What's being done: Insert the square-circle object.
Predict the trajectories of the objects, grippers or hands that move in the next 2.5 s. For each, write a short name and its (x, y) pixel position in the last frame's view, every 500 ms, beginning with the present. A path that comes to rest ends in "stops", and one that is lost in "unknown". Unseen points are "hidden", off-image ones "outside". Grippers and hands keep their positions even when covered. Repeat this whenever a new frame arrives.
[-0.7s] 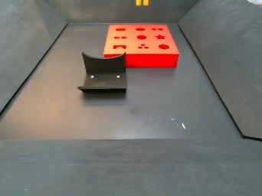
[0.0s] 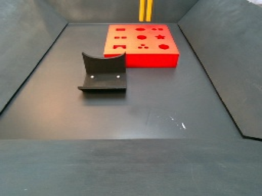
yellow square-circle peg: (146, 9) (152, 11) (158, 11) (160, 12) stops

